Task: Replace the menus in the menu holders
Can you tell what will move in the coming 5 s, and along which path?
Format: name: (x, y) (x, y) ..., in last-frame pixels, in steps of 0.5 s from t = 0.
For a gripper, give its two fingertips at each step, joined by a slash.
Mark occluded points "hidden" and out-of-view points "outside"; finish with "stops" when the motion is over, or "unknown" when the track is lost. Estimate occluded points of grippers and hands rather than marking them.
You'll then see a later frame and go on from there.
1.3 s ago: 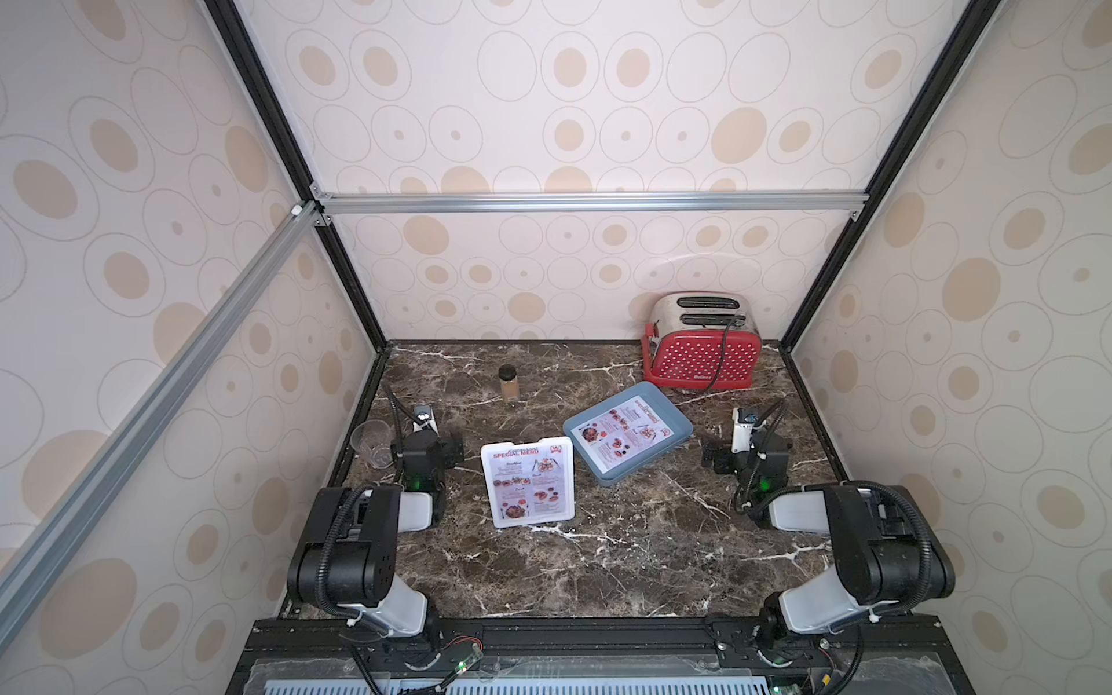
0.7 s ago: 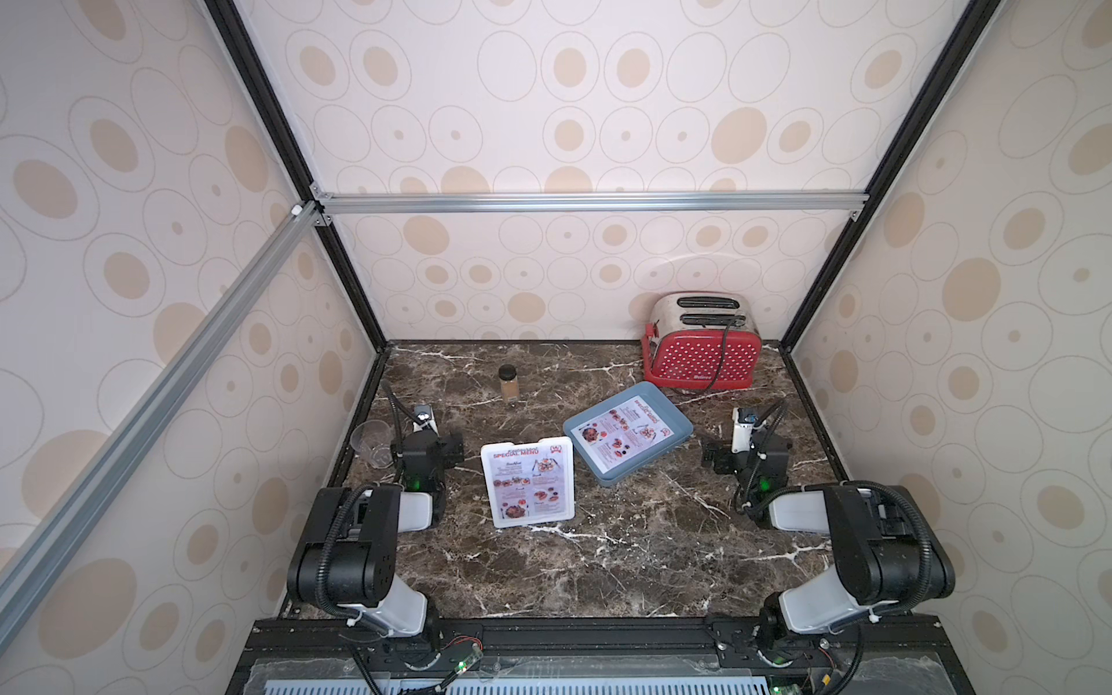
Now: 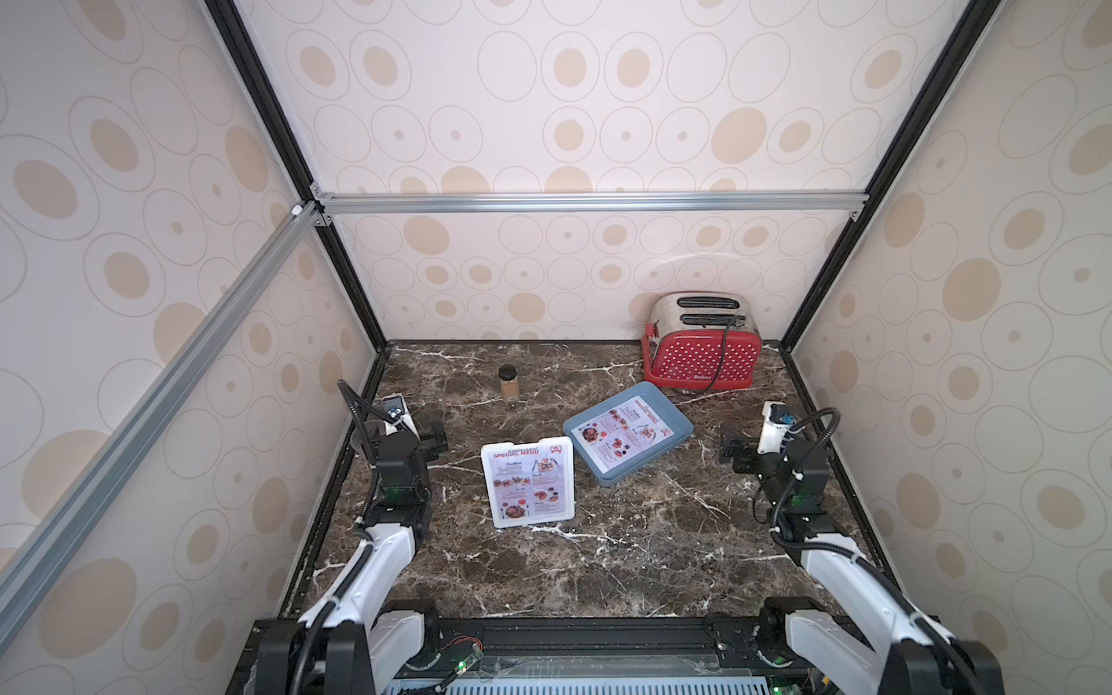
robot's left gripper: (379, 425)/(428, 413) (388, 438)/(435, 419) (418, 469)/(454, 449) (438, 493)/(466, 474) (462, 475)/(486, 460) (469, 469)/(493, 456) (483, 470)/(506, 458) (485, 471)/(508, 460) (490, 473)/(513, 463) stops
robot's right gripper: (722, 426)/(767, 428) (663, 462)/(696, 450) (573, 470)/(593, 444) (555, 474)/(568, 447) (551, 490)/(560, 464) (553, 513)/(561, 483) (580, 485)/(590, 470) (550, 437)/(559, 433) (530, 446)/(540, 443) (531, 456)/(540, 452) (531, 459)/(538, 456)

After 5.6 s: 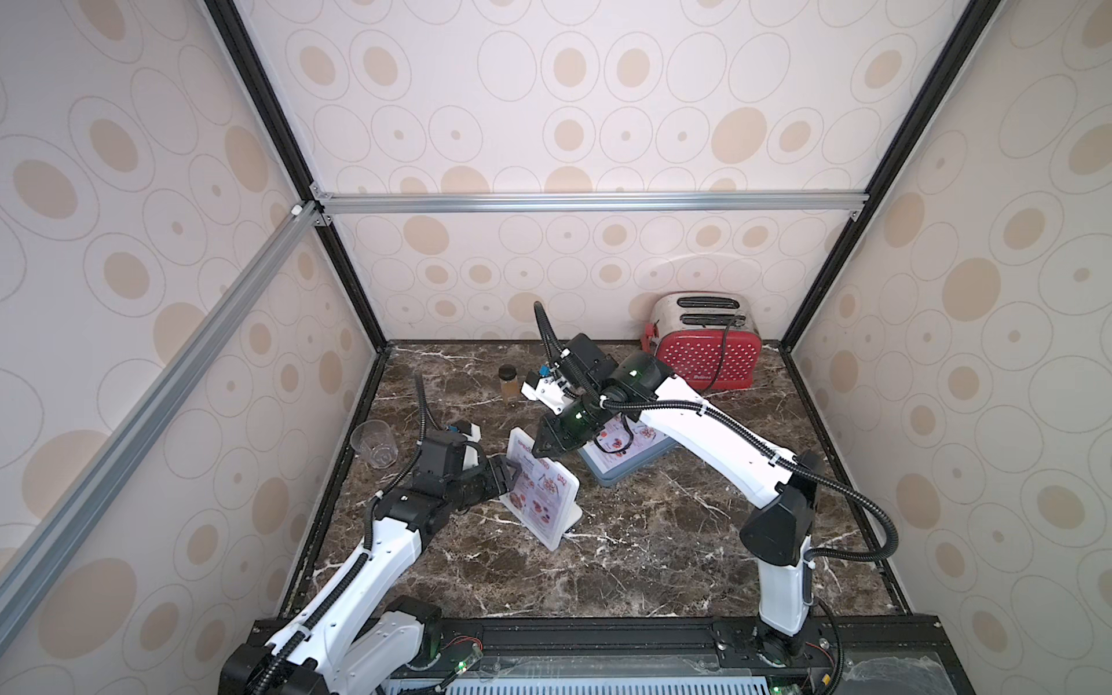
special menu sheet: (539, 488) (540, 488) (540, 488) (544, 487) (547, 485) (547, 485) (547, 485) (550, 481) (554, 468) (571, 423) (596, 415)
robot's left gripper: (498, 479)/(522, 469) (498, 478)/(521, 469) (512, 483)/(534, 477) (516, 482)/(538, 476) (518, 480)/(540, 474) (518, 480)/(540, 474) (518, 480)/(540, 474) (518, 479)/(540, 474) (510, 477)/(534, 472) (489, 406)/(526, 414) (541, 341)/(573, 393)
robot's right gripper: (534, 455)/(541, 452) (539, 452)/(549, 448) (539, 461)/(544, 459) (543, 458)/(547, 457) (547, 450)/(558, 447) (553, 457)/(560, 455) (555, 461)/(559, 460) (558, 459)/(559, 458) (563, 449)/(564, 449) (595, 406)/(596, 406) (623, 416)/(623, 414)

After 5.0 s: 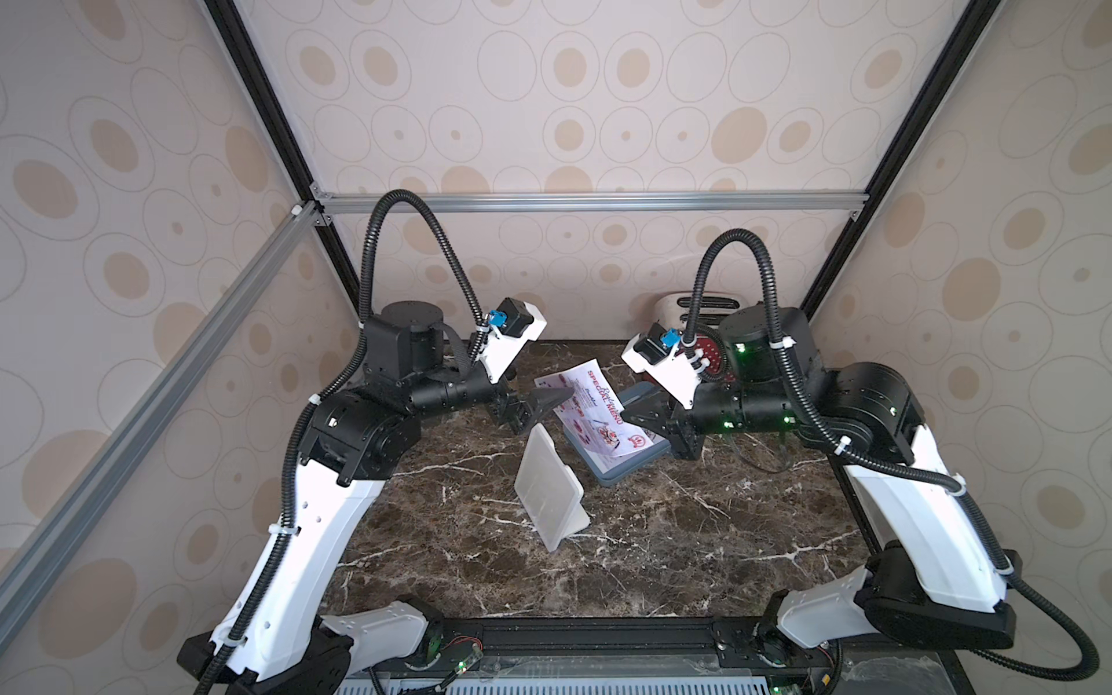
special menu sheet: (596, 415) (594, 422) (570, 422) (513, 436) (456, 490) (481, 499) (468, 513) (463, 523) stops
robot's left gripper: (541, 341)/(573, 393) (580, 374)/(588, 411) (573, 406)/(574, 416) (528, 424)/(528, 426) (462, 475)/(463, 476) (475, 468)/(476, 468) (463, 482)/(464, 482) (435, 486)/(452, 488) (405, 405)/(436, 401) (513, 410)/(541, 409) (501, 398)/(530, 395)
robot's right gripper: (623, 416)/(624, 414) (625, 422)/(625, 420) (622, 405)/(623, 403) (608, 427)/(626, 389) (621, 417)/(646, 391) (631, 415)/(657, 393) (630, 406)/(655, 389) (628, 405)/(652, 391) (648, 423)/(674, 415) (680, 428)/(704, 421) (676, 417)/(691, 411)

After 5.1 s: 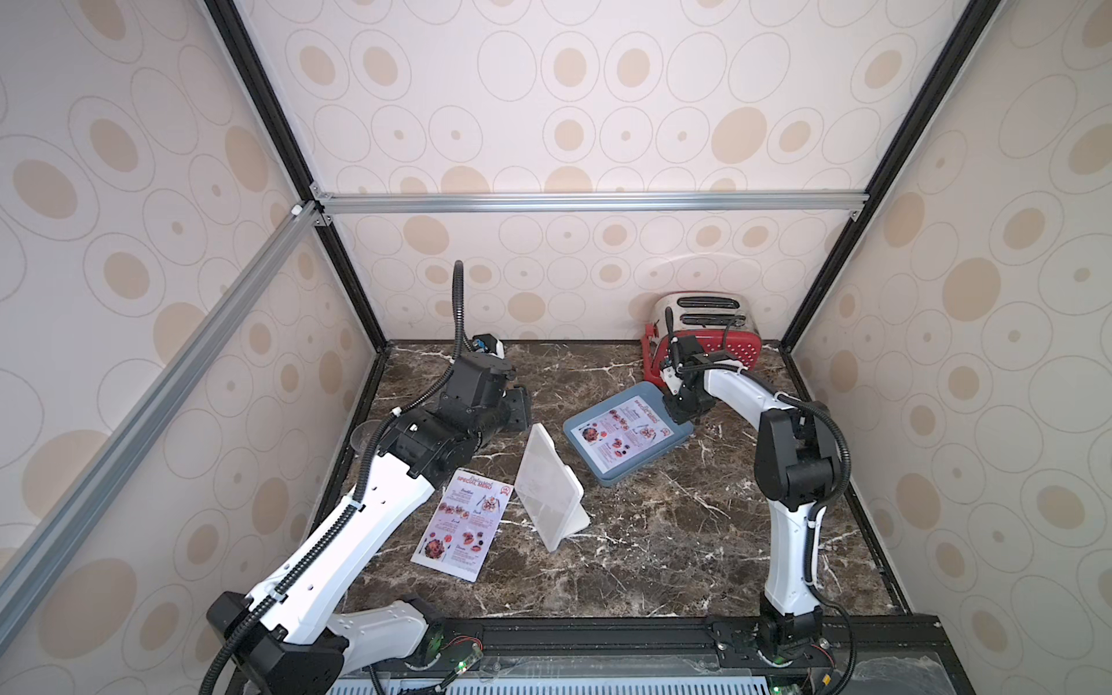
restaurant special menu sheet: (624, 433) (624, 431) (655, 471) (666, 485) (667, 485) (672, 485) (679, 487) (679, 487) (679, 487) (663, 483) (662, 478)
blue plastic tray: (627, 433) (627, 431) (660, 469) (673, 483) (675, 483) (681, 483) stops
robot's left gripper: (501, 398)/(530, 395) (500, 390)/(529, 388) (527, 394)/(554, 393) (621, 412)/(648, 418) (634, 455)/(662, 463) (622, 469)/(651, 478) (615, 476)/(641, 482) (613, 481)/(633, 485) (618, 485)/(628, 487) (619, 476)/(628, 479) (621, 439)/(649, 451)
robot's right gripper: (676, 419)/(689, 413) (683, 421)/(685, 420) (726, 464)/(727, 464) (733, 480)/(751, 472) (703, 475)/(719, 477) (729, 483)/(748, 486) (712, 468)/(733, 472) (703, 467)/(724, 472) (707, 472)/(731, 476) (682, 473)/(701, 481) (674, 471)/(691, 482)

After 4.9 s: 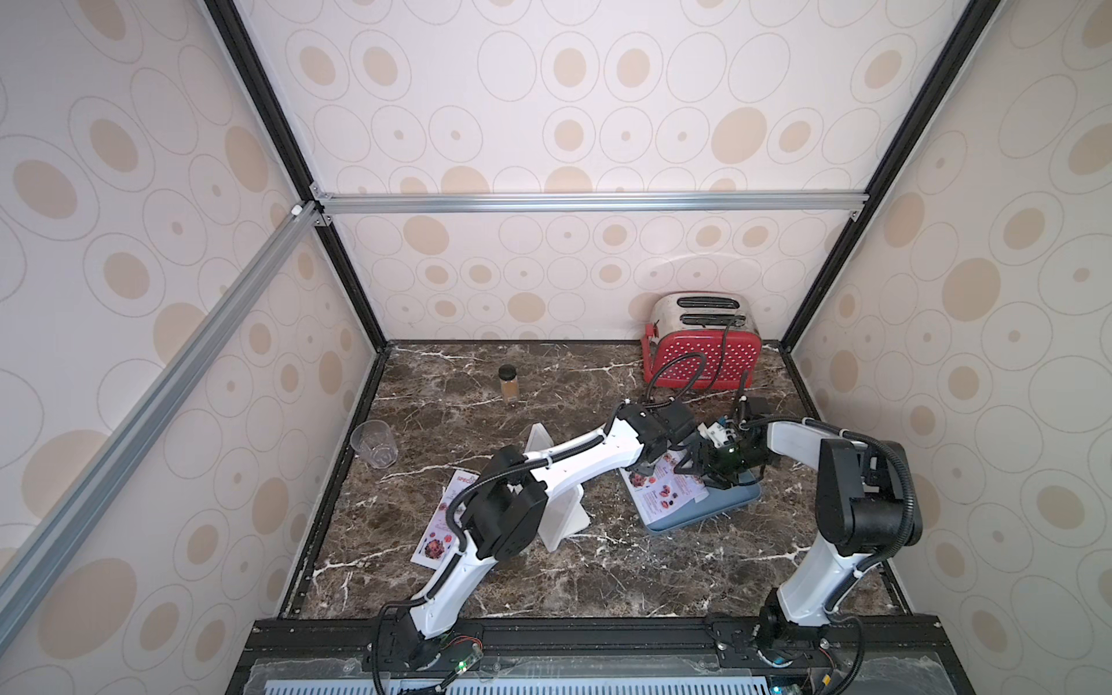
restaurant special menu sheet: (660, 478) (669, 478) (669, 476) (669, 476) (669, 476) (672, 473) (672, 473) (671, 474) (685, 447) (681, 419) (594, 443)
robot's left gripper: (611, 449)/(636, 458) (666, 474)/(691, 502) (670, 480)/(694, 512) (669, 478)/(689, 502) (672, 478)/(677, 484) (667, 478)/(668, 479) (669, 478)/(669, 479) (666, 474)/(672, 480) (642, 418)/(685, 447) (507, 376)/(563, 373) (438, 434)/(484, 408)
robot's right gripper: (675, 471)/(692, 482) (675, 471)/(690, 483) (675, 473)/(691, 485) (676, 473)/(692, 485) (679, 471)/(694, 484) (697, 435)/(714, 462) (679, 439)/(695, 465) (685, 455)/(686, 456) (699, 442)/(700, 443) (690, 409)/(691, 409) (595, 439)/(596, 439)

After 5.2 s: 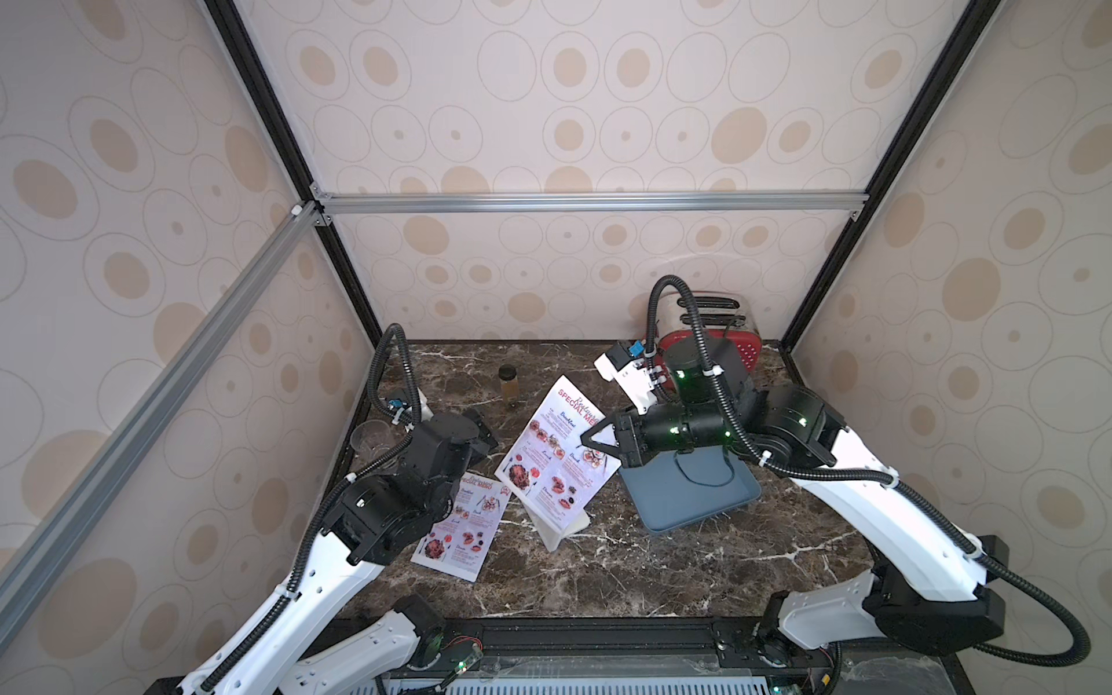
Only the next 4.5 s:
restaurant special menu sheet: (559, 453) (591, 426) (598, 415) (601, 419) (599, 422) (593, 422) (587, 421) (583, 416) (577, 430) (570, 440)
robot's left gripper: (437, 440)/(481, 411) (472, 447)/(513, 424) (515, 447)/(553, 429) (522, 446)/(559, 429) (520, 445)/(557, 428) (515, 445)/(552, 428) (510, 445)/(547, 427) (505, 446)/(542, 428) (499, 446)/(536, 428) (493, 448)/(530, 429)
robot's right gripper: (584, 438)/(585, 437) (616, 409)/(616, 409) (623, 398)/(624, 398) (620, 403)/(621, 403) (614, 406)/(615, 406) (609, 407)/(609, 407) (601, 408)/(602, 408) (594, 400)/(595, 400) (586, 419)/(587, 418) (577, 428)/(578, 428)

